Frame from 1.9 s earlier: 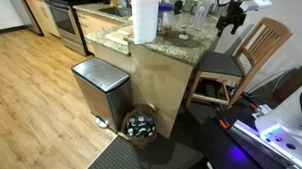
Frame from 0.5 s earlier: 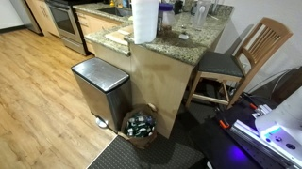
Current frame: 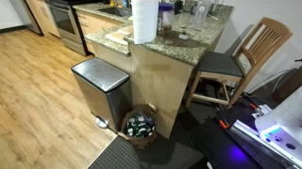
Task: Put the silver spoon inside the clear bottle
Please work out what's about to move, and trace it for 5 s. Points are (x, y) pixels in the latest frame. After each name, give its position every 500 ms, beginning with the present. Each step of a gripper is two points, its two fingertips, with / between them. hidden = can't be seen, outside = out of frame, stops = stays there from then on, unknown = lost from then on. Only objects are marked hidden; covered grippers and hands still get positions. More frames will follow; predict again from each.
black robot gripper: outside outside outside outside (183, 22)/(192, 20) (180, 24)/(189, 22) (178, 26)/(186, 24) (180, 27)/(189, 26) (181, 29)/(188, 27) (183, 28)/(186, 27) outside

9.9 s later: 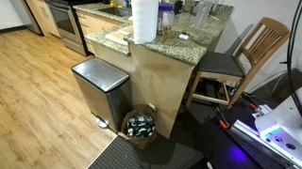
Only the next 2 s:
silver spoon: hidden hidden (205, 4) (204, 8) (203, 11)

